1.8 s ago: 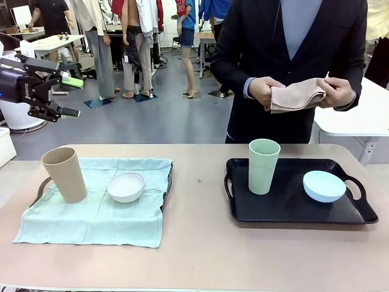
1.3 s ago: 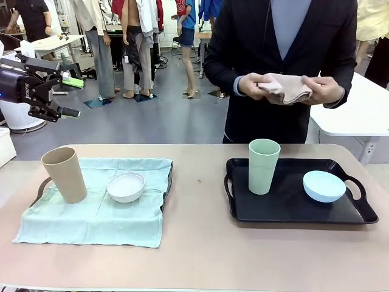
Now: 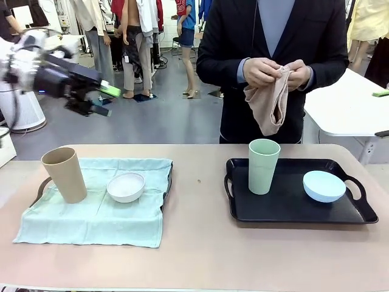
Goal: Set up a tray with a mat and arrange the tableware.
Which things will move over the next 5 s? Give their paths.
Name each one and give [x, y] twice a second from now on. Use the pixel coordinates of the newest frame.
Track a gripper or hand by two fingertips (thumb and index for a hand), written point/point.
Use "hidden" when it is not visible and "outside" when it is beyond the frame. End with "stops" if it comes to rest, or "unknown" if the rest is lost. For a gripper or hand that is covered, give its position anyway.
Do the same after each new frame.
beige cloth mat: [268, 101] [274, 102] [272, 101] [263, 97] [253, 94] [244, 90] [252, 93] [259, 97] [262, 102] [264, 95] [258, 82]
hand on the left: [281, 67]/[281, 76] [284, 68]/[285, 75] [279, 64]/[280, 72] [259, 54]/[259, 61] [238, 43]/[238, 51] [218, 33]/[218, 40] [256, 37]/[257, 45] [280, 41]/[282, 49] [277, 43]/[279, 50] [247, 36]/[244, 45] [211, 27]/[204, 33]
hand on the right: [286, 67]/[288, 75] [286, 65]/[291, 72] [286, 61]/[291, 71] [288, 77]/[289, 86] [290, 93]/[288, 102] [291, 109]/[287, 118] [286, 66]/[285, 75] [284, 42]/[284, 50] [282, 44]/[283, 51] [301, 37]/[300, 44] [320, 28]/[319, 35]
robot's left gripper: [120, 96]/[111, 113] [199, 134]/[187, 124] [227, 167]/[225, 144] [222, 164]/[218, 143] [240, 159]/[236, 139] [242, 158]/[237, 137] [236, 161]/[229, 144] [242, 174]/[238, 160] [249, 178]/[245, 163] [251, 179]/[247, 163] [260, 178]/[257, 162]
robot's right gripper: [377, 136]/[372, 99] [387, 145]/[367, 115] outside/[363, 137] outside/[366, 140] [385, 150]/[352, 145] [387, 149]/[354, 144] [370, 163]/[341, 158] [364, 166]/[336, 161] [363, 174]/[335, 170] [362, 185]/[334, 181] [357, 189]/[330, 185]

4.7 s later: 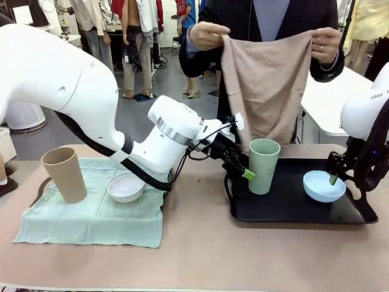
green cup: [264, 167] [264, 167] [264, 167] [265, 166] [265, 165] [284, 132] [294, 116] stops
light blue bowl: [324, 186] [324, 186] [323, 186] [318, 185] [317, 181] [338, 145] [349, 127] stops
beige cloth mat: [265, 89] [256, 80] [256, 79] [262, 76] [272, 96] [282, 107] [288, 135] [298, 181] [301, 200] stops
hand on the left: [230, 31]/[222, 41] [204, 27]/[198, 31] [204, 28]/[200, 32] [218, 26]/[222, 34] [234, 59]/[236, 67] [250, 77]/[249, 84] [252, 118]/[250, 127] [238, 189]/[241, 202] [243, 204]/[246, 225] [224, 162]/[229, 174] [229, 114]/[228, 121]
hand on the right: [314, 33]/[312, 40] [322, 26]/[321, 32] [326, 24]/[323, 32] [337, 35]/[325, 45] [334, 59]/[328, 66] [344, 75]/[338, 83] [356, 118]/[355, 128] [369, 190]/[379, 204] [369, 198]/[379, 226] [370, 164]/[381, 179] [338, 112]/[334, 120]
robot's left gripper: [253, 178]/[250, 162] [264, 182]/[261, 164] [268, 175]/[267, 173] [268, 178]/[267, 170] [267, 180]/[265, 165] [285, 152]/[280, 135] [297, 133]/[290, 113] [295, 139]/[289, 119] stops
robot's right gripper: [361, 187]/[333, 183] [353, 189]/[326, 185] [341, 188]/[324, 186] [334, 188]/[332, 187] [334, 184]/[332, 184] [350, 150]/[349, 150] [369, 128]/[367, 128] stops

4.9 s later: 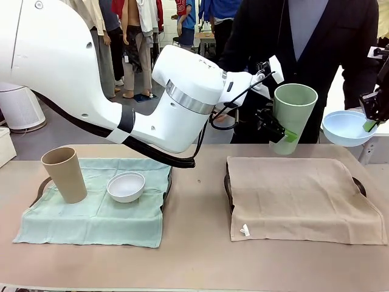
green cup: [294, 118] [294, 118] [294, 118] [289, 122] [278, 134] [266, 145] [269, 161] [267, 169] stops
light blue bowl: [349, 128] [349, 128] [349, 128] [349, 128] [342, 142] [335, 155] [320, 169] [318, 178] [320, 182] stops
hand on the left: [227, 113]/[226, 120] [237, 120]/[235, 126] [215, 139]/[211, 151] [212, 140]/[208, 151] [215, 141]/[211, 151] [218, 141]/[214, 151] outside outside outside outside outside
hand on the right: [345, 112]/[340, 120] [313, 110]/[309, 119] [306, 141]/[311, 151] [297, 139]/[300, 150] [298, 140]/[302, 150] [300, 141]/[304, 150] [300, 141]/[304, 150] [301, 141]/[306, 150] [303, 142]/[307, 151] stops
robot's left gripper: [296, 138]/[289, 118] [296, 138]/[290, 118] [296, 138]/[290, 118] [292, 141]/[285, 122] [270, 159]/[265, 142] [271, 161]/[266, 144] [273, 176]/[268, 158] [270, 185]/[267, 167] [268, 183]/[265, 163] [260, 185]/[255, 167] [243, 180]/[237, 165]
robot's right gripper: [368, 130]/[366, 130] [368, 130]/[366, 130] [368, 130]/[366, 130] [368, 131]/[366, 130] [353, 157]/[351, 157] [353, 156]/[352, 156] [338, 170]/[337, 170] [334, 179]/[332, 179] [339, 183]/[327, 183] [358, 166]/[336, 165] outside/[370, 146]

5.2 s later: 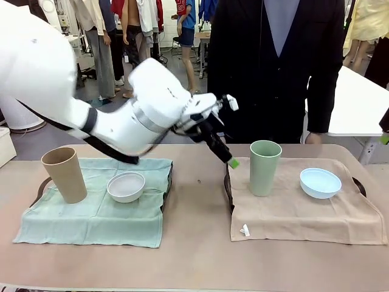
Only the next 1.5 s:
robot's left gripper: [237, 167]/[228, 153] [191, 146]/[171, 134] stops

